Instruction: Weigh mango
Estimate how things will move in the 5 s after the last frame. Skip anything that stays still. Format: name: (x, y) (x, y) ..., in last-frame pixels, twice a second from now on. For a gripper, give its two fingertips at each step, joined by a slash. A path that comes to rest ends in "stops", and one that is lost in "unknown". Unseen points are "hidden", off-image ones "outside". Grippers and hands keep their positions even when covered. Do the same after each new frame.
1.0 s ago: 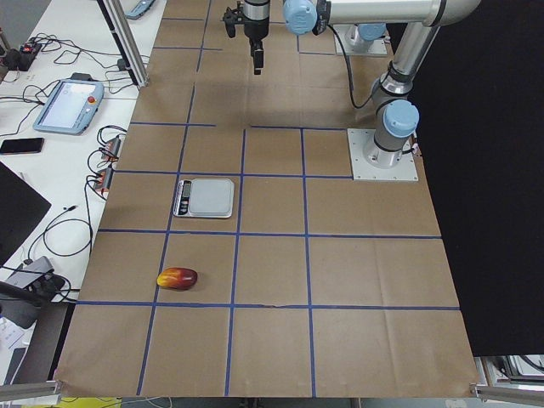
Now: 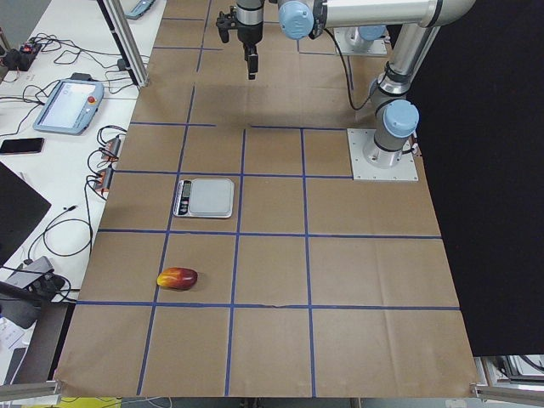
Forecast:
red-yellow mango: (177, 278) (177, 278) (177, 278) (177, 278) (177, 278) (177, 278) (177, 275) (184, 249) (194, 215) (202, 191) (205, 192)
robot gripper: (252, 79)/(253, 70) (218, 150)/(220, 139) (183, 222)/(186, 207) (167, 264)/(171, 246) (159, 294)/(164, 275) (165, 295)/(169, 276) (166, 290)/(169, 274) (173, 264)/(176, 248) (185, 228)/(187, 214) (194, 203)/(196, 190) (198, 196)/(199, 183)

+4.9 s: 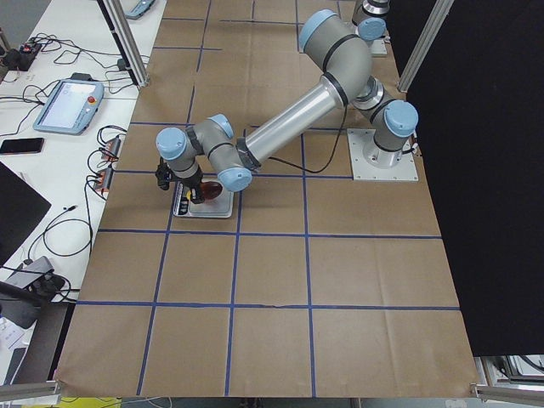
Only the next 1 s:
robot gripper: (197, 203)/(199, 190) (199, 163)/(201, 151) (222, 108)/(223, 98)

